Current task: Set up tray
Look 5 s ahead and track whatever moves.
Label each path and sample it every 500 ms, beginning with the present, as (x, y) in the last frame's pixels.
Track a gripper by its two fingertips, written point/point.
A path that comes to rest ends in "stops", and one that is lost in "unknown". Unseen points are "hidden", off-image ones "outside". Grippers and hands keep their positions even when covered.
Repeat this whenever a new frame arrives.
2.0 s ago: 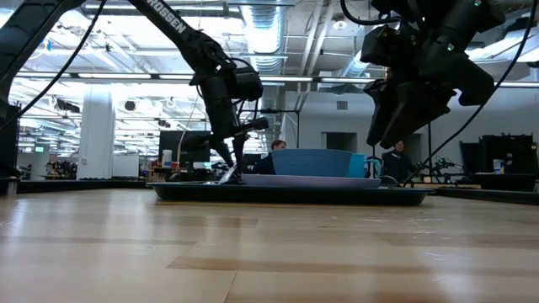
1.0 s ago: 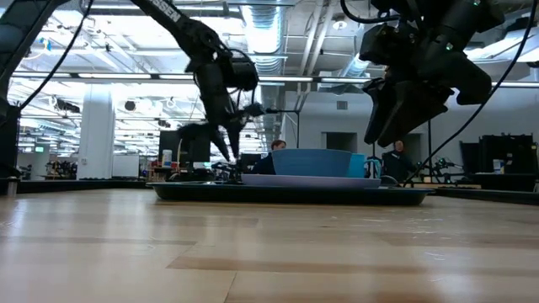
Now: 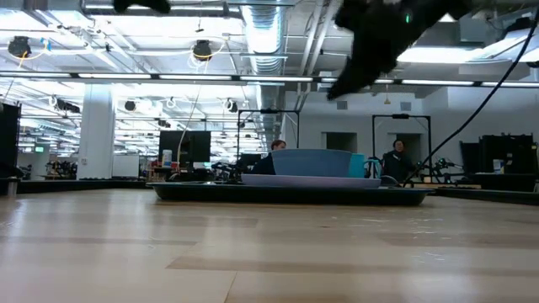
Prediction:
robot's left gripper: (169, 13)/(170, 10) (165, 64)/(165, 60) (143, 76)/(142, 73) (149, 98)/(150, 95) (151, 103)/(151, 101) (152, 112)/(152, 109) stops
robot's right gripper: (332, 96)/(330, 101) outside/(385, 1) (436, 19)/(423, 35) (429, 76)/(422, 87) (422, 83)/(419, 93) stops

